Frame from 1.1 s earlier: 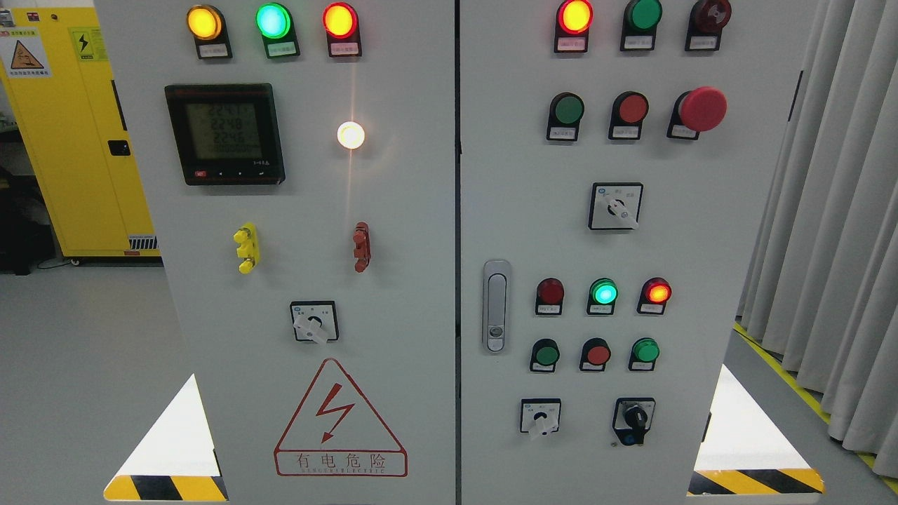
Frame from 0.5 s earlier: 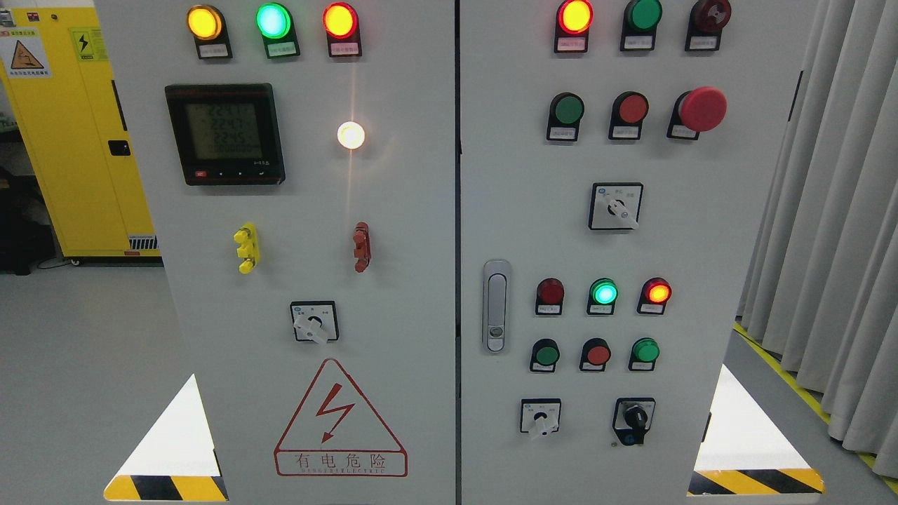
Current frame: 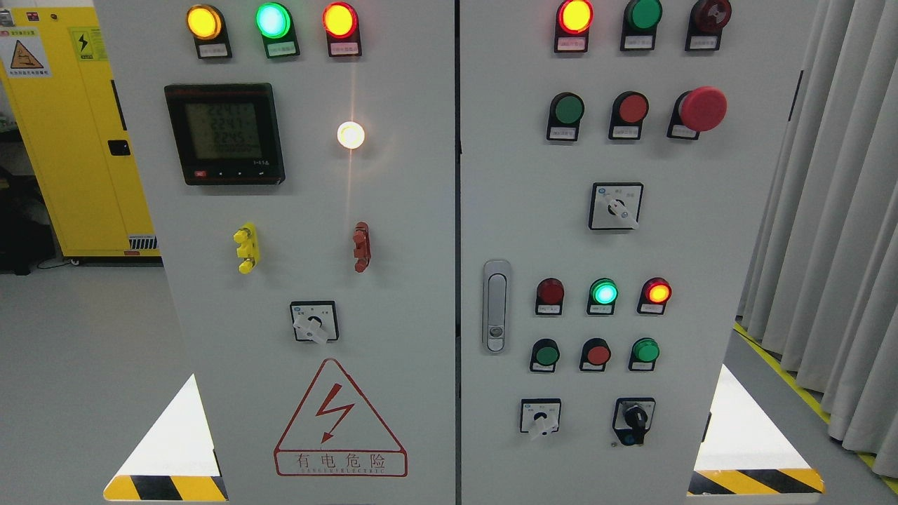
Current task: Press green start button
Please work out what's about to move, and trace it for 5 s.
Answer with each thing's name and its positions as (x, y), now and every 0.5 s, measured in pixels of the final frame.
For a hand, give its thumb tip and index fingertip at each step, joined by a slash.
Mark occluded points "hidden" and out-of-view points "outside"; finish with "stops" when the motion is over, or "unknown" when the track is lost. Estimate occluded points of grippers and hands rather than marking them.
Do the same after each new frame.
robot hand: outside outside outside outside outside (583, 504)/(562, 449) (568, 495)/(549, 400) (565, 467)/(545, 375) (564, 450)/(549, 362) (563, 440)/(550, 353) (564, 447)/(554, 361)

